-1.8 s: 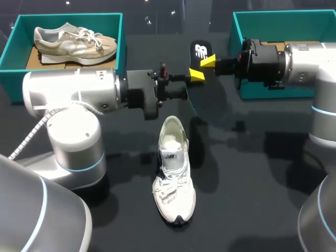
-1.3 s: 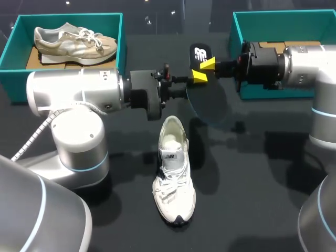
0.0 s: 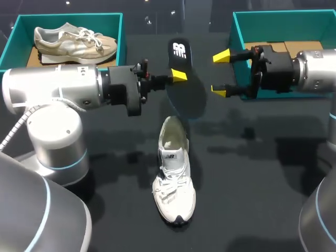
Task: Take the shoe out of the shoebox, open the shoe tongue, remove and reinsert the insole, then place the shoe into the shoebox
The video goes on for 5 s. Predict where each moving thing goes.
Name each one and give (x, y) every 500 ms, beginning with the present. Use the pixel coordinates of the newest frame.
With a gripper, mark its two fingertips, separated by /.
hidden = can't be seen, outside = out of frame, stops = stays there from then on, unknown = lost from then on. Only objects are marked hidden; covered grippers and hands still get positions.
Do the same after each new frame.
black and blue insole: (185, 79) (168, 81) (158, 83) (158, 85) (161, 80) (164, 77) (167, 80) (172, 87) (176, 91) (180, 92) (181, 92)
robot's left gripper: (186, 79)/(185, 80) (165, 84)/(165, 86) (159, 83)/(158, 86) (159, 89)/(158, 91) (160, 87)/(160, 89) (163, 76)/(163, 76) (168, 73)/(169, 73) (174, 78)/(174, 76) (178, 81)/(179, 80) (181, 82)/(182, 80) (182, 82)/(183, 81)
robot's right gripper: (213, 60)/(211, 86) (220, 64)/(217, 91) (220, 64)/(217, 90) (220, 64)/(217, 91) (220, 64)/(217, 91) (220, 64)/(217, 91) (220, 64)/(217, 91) (220, 64)/(217, 91) (218, 66)/(218, 92) (216, 55)/(225, 83) (203, 47)/(225, 74)

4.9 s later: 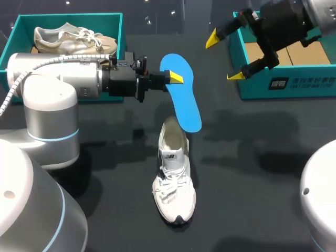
robot's right gripper: (206, 47)/(225, 75) (190, 41)/(218, 65) (167, 42)/(202, 57) (164, 50)/(202, 56) (159, 55)/(197, 56) (157, 43)/(196, 47) (184, 37)/(221, 47) (202, 44)/(235, 59) (209, 48)/(234, 70) (214, 53)/(230, 77) (219, 58)/(225, 84)

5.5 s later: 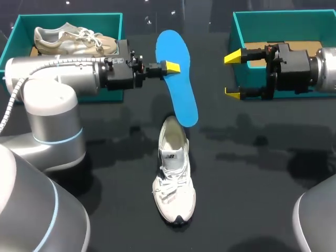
black and blue insole: (177, 77) (174, 63) (170, 49) (168, 38) (168, 43) (169, 49) (171, 55) (175, 59) (183, 59) (187, 60) (191, 61)
robot's left gripper: (179, 70)/(179, 69) (177, 56)/(177, 56) (175, 44)/(175, 45) (171, 44)/(171, 46) (171, 48)/(171, 50) (172, 48)/(172, 50) (172, 51)/(172, 53) (180, 58)/(180, 60) (185, 60)/(185, 61) (189, 61)/(189, 62) (193, 62)/(193, 63)
robot's right gripper: (224, 61)/(225, 88) (226, 61)/(225, 89) (227, 61)/(225, 89) (226, 63)/(224, 90) (227, 65)/(224, 92) (226, 64)/(224, 92) (226, 64)/(223, 92) (220, 62)/(218, 87) (209, 62)/(209, 83) (199, 64)/(199, 77) (191, 67)/(191, 76)

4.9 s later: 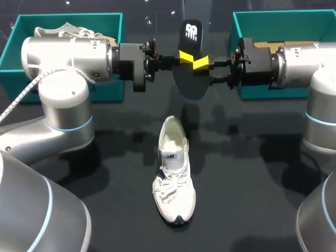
black and blue insole: (191, 61) (192, 62) (192, 63) (194, 63) (196, 63) (198, 63) (201, 59) (199, 56) (195, 64) (191, 72) (186, 75)
robot's left gripper: (193, 61)/(193, 63) (194, 63)/(193, 64) (194, 64)/(194, 65) (194, 63)/(192, 68) (170, 54)/(165, 78) (162, 54)/(155, 80) (155, 53)/(147, 84) (143, 62)/(133, 92) (147, 70)/(133, 97) (145, 96)/(135, 122) (144, 110)/(139, 135)
robot's right gripper: (192, 66)/(192, 76) (190, 70)/(190, 77) (189, 72)/(189, 77) (188, 73)/(188, 74) (192, 74)/(192, 75) (194, 73)/(194, 74) (198, 70)/(198, 71) (195, 72)/(195, 73) (195, 71)/(196, 72) (188, 91)/(188, 91) (181, 95)/(182, 95)

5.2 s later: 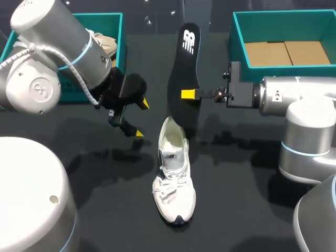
black and blue insole: (184, 77) (174, 80) (171, 84) (171, 88) (172, 89) (174, 88) (174, 91) (173, 95) (172, 98) (172, 102) (171, 108)
robot's left gripper: (145, 111)/(141, 136) (148, 120)/(144, 144) (154, 125)/(149, 148) (156, 128)/(151, 151) stops
robot's right gripper: (181, 95)/(181, 95) (171, 98)/(171, 98) (167, 102)/(167, 102) (166, 105)/(166, 106) (166, 107)/(166, 107) (169, 105)/(169, 105) (171, 110)/(171, 110) (169, 113)/(169, 113) (167, 116)/(167, 116) (168, 120)/(168, 120) (168, 127)/(168, 127)

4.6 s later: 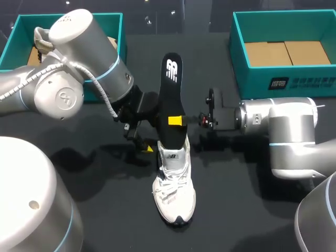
black and blue insole: (172, 103) (171, 110) (170, 115) (170, 122) (171, 124) (172, 123) (173, 123) (173, 122) (173, 122) (172, 127) (171, 138)
robot's right gripper: (168, 121)/(168, 121) (168, 128)/(168, 128) (167, 134)/(167, 134) (167, 142)/(167, 142) (167, 144)/(167, 144) (168, 142)/(168, 141) (168, 139)/(168, 138) (167, 131)/(167, 130) (168, 121)/(168, 121) (168, 127)/(168, 127) (167, 138)/(167, 138)

